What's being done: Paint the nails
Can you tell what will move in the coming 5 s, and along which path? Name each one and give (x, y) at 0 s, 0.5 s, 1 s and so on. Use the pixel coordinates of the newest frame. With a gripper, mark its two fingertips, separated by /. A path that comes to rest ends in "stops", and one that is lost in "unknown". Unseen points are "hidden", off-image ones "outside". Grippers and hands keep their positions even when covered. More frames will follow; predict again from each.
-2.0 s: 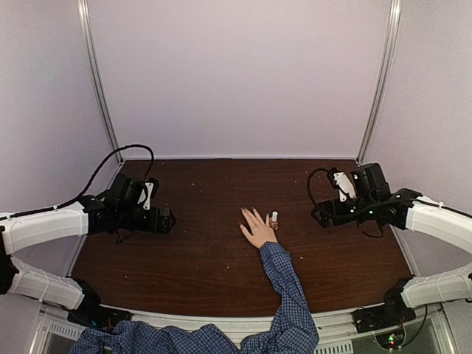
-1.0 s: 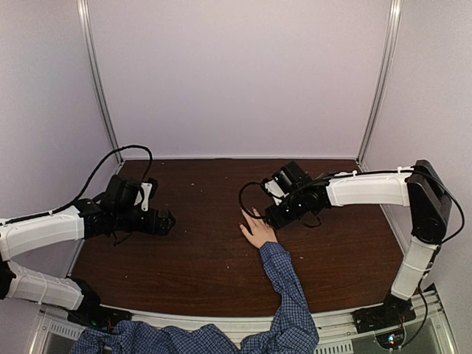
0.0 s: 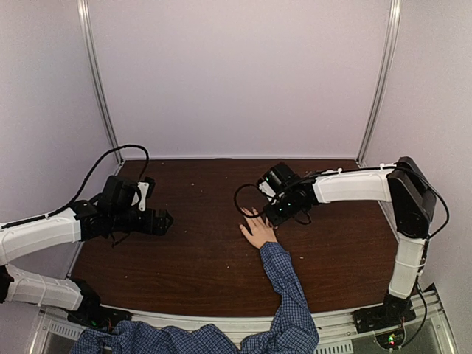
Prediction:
pink nail polish bottle with white cap: (274, 221) (268, 206) (232, 245) (225, 265) (222, 268) stops
robot's left gripper: (147, 216)/(172, 221) (144, 215)/(169, 219) (136, 214)/(161, 216) (137, 217)/(162, 220) (145, 222)/(168, 226) (167, 224)/(185, 236) (181, 212)/(201, 235) (201, 225)/(213, 253) (219, 248)/(220, 277) (224, 260)/(222, 279) (223, 261)/(221, 275)
robot's right gripper: (272, 217)/(275, 215) (265, 200)/(269, 198) (229, 242)/(231, 238) (220, 266)/(221, 261) (214, 270)/(220, 251) (239, 249)/(255, 220) (290, 220)/(315, 198) (305, 230)/(330, 211) (303, 243)/(329, 228) (307, 248)/(332, 235) (300, 256)/(325, 241)

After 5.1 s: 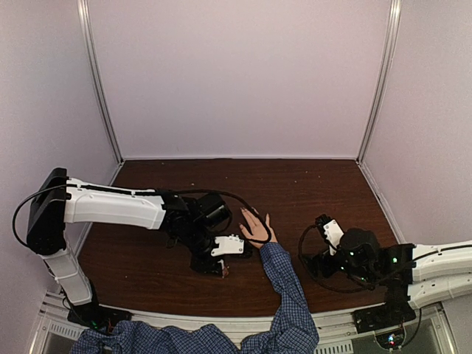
pink nail polish bottle with white cap: (221, 268) (222, 269) (223, 268) (226, 259) (234, 239) (240, 232) (248, 230) (255, 231) (257, 233) (260, 232) (263, 235)
robot's left gripper: (221, 261)/(220, 275) (222, 261)/(221, 271) (223, 262)/(222, 266) (226, 249)/(227, 253) (230, 230)/(232, 234) (234, 223)/(237, 226) (240, 221)/(243, 224) (248, 221)/(251, 224) (252, 223)/(255, 226) (252, 224)/(256, 228) (240, 211)/(247, 232)
robot's right gripper: (300, 256)/(325, 241) (299, 252)/(324, 237) (298, 254)/(322, 238) (293, 262)/(316, 244) (273, 255)/(289, 229) (271, 238)/(287, 212) (263, 250)/(273, 221) (255, 252)/(262, 229) (256, 247)/(261, 232) (258, 242)/(261, 235) (264, 246)/(266, 238)

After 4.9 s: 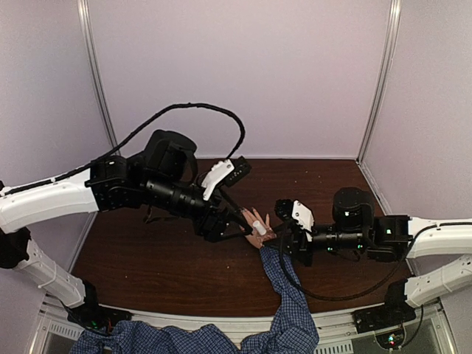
pink nail polish bottle with white cap: (263, 232) (259, 254) (255, 273) (253, 279) (252, 281) (256, 272) (264, 255) (268, 238) (270, 223) (268, 220) (265, 227)
robot's left gripper: (242, 213)/(251, 232) (241, 233)/(235, 261) (250, 252)/(240, 278) (255, 265)/(247, 284) (251, 273)/(248, 280) (253, 265)/(250, 273) (259, 249)/(259, 256) (263, 228)/(265, 234) (264, 214)/(268, 217) (244, 203)/(260, 214) (219, 190)/(232, 211)
robot's right gripper: (264, 244)/(266, 236) (264, 263)/(262, 255) (261, 286)/(258, 278) (260, 290)/(256, 283) (259, 290)/(255, 283) (261, 281)/(258, 274) (266, 263)/(265, 255) (270, 242)/(271, 233) (271, 228)/(273, 220) (267, 229)/(270, 221) (266, 231)/(270, 224)

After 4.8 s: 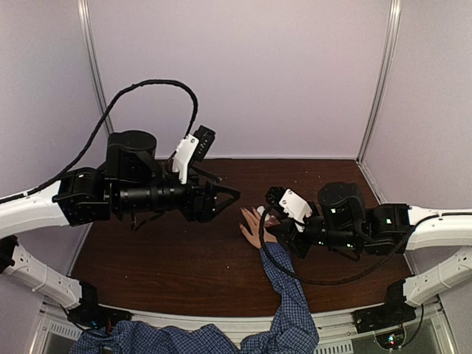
pink nail polish bottle with white cap: (268, 218) (261, 238) (255, 258) (250, 272) (251, 269) (259, 253) (267, 236) (265, 228) (261, 239) (255, 260) (256, 266)
robot's left gripper: (221, 181)/(239, 195) (227, 214)/(230, 241) (238, 239)/(233, 263) (246, 254)/(240, 272) (246, 265)/(243, 272) (254, 249)/(254, 255) (257, 227)/(261, 231) (245, 215)/(260, 224) (238, 222)/(240, 251) (260, 246)/(252, 271) (263, 258)/(259, 268)
robot's right gripper: (268, 229)/(272, 222) (262, 240)/(265, 233) (257, 269)/(256, 261) (256, 281)/(254, 273) (256, 283)/(254, 275) (263, 265)/(263, 257) (268, 244)/(270, 236) (266, 234)/(269, 226) (264, 251)/(264, 243) (257, 273)/(253, 265) (259, 278)/(254, 269)

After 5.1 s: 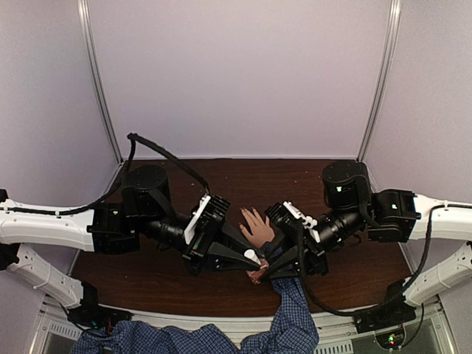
pink nail polish bottle with white cap: (256, 267) (259, 246) (259, 218) (255, 206) (254, 217) (254, 228) (253, 238) (253, 247) (253, 237) (252, 208) (252, 204)
robot's left gripper: (262, 258)/(259, 266) (266, 239)/(265, 246) (262, 205)/(265, 210) (253, 197)/(257, 200) (237, 190)/(252, 208) (240, 221)/(235, 254) (254, 248)/(246, 271) (255, 256)/(252, 263) (258, 228)/(257, 235) (249, 196)/(253, 199) (247, 191)/(252, 193)
robot's right gripper: (259, 278)/(254, 269) (260, 258)/(259, 249) (260, 224)/(262, 216) (253, 217)/(257, 210) (254, 223)/(257, 216) (251, 257)/(249, 249) (251, 273)/(247, 265) (252, 278)/(247, 270) (252, 250)/(252, 242) (249, 218)/(253, 211) (251, 212)/(255, 205)

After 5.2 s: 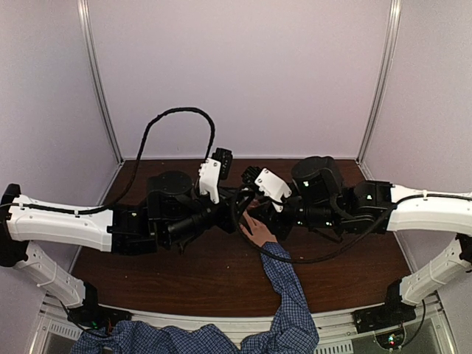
pink nail polish bottle with white cap: (251, 203) (253, 214) (248, 236) (249, 258) (249, 264) (249, 263) (249, 245) (250, 215) (249, 203) (252, 203) (254, 226)
robot's left gripper: (247, 191)/(252, 193) (236, 184)/(253, 200) (236, 198)/(235, 232) (244, 232)/(229, 264) (254, 244)/(243, 261) (251, 248)/(246, 256) (251, 228)/(249, 235) (249, 196)/(251, 201) (241, 187)/(245, 189) (228, 182)/(240, 185) (198, 169)/(218, 185)
robot's right gripper: (250, 212)/(255, 205) (255, 221)/(258, 215) (249, 249)/(249, 241) (252, 271)/(248, 264) (253, 279)/(248, 271) (253, 279)/(248, 271) (249, 256)/(247, 248) (251, 223)/(253, 216) (250, 212)/(254, 205) (253, 212)/(257, 206) (259, 232)/(261, 225)

